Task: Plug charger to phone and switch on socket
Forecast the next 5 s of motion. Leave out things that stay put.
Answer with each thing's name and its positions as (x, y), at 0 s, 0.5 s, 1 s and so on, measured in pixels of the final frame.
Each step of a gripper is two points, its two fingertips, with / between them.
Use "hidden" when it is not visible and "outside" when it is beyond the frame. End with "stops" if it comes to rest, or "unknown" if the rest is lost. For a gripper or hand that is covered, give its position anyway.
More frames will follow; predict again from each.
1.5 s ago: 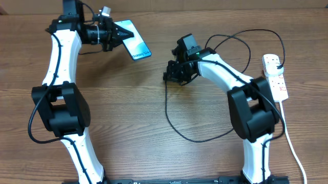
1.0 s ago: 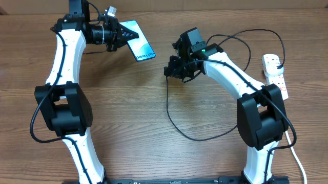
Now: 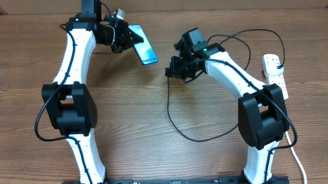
blue-screen Galaxy smartphone: (142, 45) (143, 41) (144, 37) (145, 33) (145, 32) (145, 30) (147, 31) stops
black charger cable plug: (168, 72) (166, 68) (164, 64) (162, 60) (162, 59) (158, 59) stops
robot's left gripper: (141, 40)/(141, 40) (139, 40)/(139, 40) (143, 33)/(143, 33) (146, 27)/(146, 27) (146, 26)/(146, 26) (146, 24)/(146, 24) (148, 25)/(148, 24) stops
robot's right gripper: (168, 75)/(168, 75) (177, 69)/(177, 69) (169, 66)/(169, 66) (165, 66)/(165, 66) (165, 66)/(165, 66) (161, 65)/(161, 65) (160, 63)/(160, 63) (161, 63)/(161, 63) (161, 62)/(161, 62) (162, 63)/(162, 63) (164, 62)/(164, 62)

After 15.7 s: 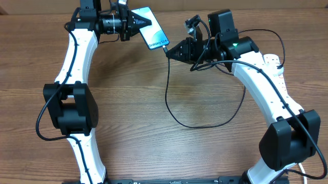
robot's left gripper: (151, 23)/(151, 23) (150, 23)/(150, 23) (150, 23)/(150, 23) (152, 23)/(152, 23) (155, 24)/(155, 24) (155, 23)/(155, 23) (155, 23)/(155, 23) (155, 23)/(156, 23) stops

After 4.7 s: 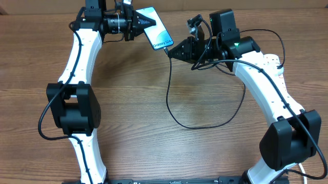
blue-screen Galaxy smartphone: (155, 29) (160, 31) (162, 34) (158, 42) (155, 57) (153, 67) (152, 70) (150, 72) stops
black charger cable plug: (167, 51) (172, 54) (174, 57) (168, 66) (162, 79) (159, 87) (157, 90) (156, 91) stops
robot's left gripper: (155, 23)/(156, 23) (164, 26)/(164, 26) (165, 27)/(165, 27) (158, 41)/(158, 41) (154, 49)/(154, 49) (154, 64)/(155, 64) (151, 66)/(152, 65) (150, 69)/(151, 68) (145, 71)/(150, 69) (141, 71)/(148, 68) (134, 70)/(147, 65)
robot's right gripper: (170, 54)/(170, 54) (170, 47)/(170, 47) (169, 47)/(171, 47) (171, 50)/(177, 53) (174, 53)/(182, 56) (175, 54)/(184, 57) (175, 53)/(185, 57) (175, 53)/(185, 57) (175, 53)/(185, 57) (175, 53)/(185, 57) (177, 57)/(187, 61)

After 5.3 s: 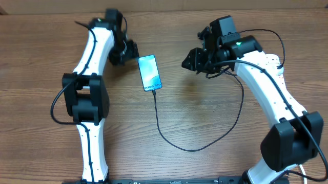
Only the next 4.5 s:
robot's left gripper: (125, 63)/(139, 59) (105, 12)/(131, 4) (105, 17)/(131, 9) stops
robot's right gripper: (185, 65)/(195, 67) (226, 54)/(233, 56) (278, 54)/(278, 54) (310, 61)/(310, 61) (316, 58)/(316, 58) (306, 64)/(306, 64) (299, 69)/(299, 69) (291, 75)/(291, 75) (286, 74)/(286, 74) (284, 74)/(284, 74)

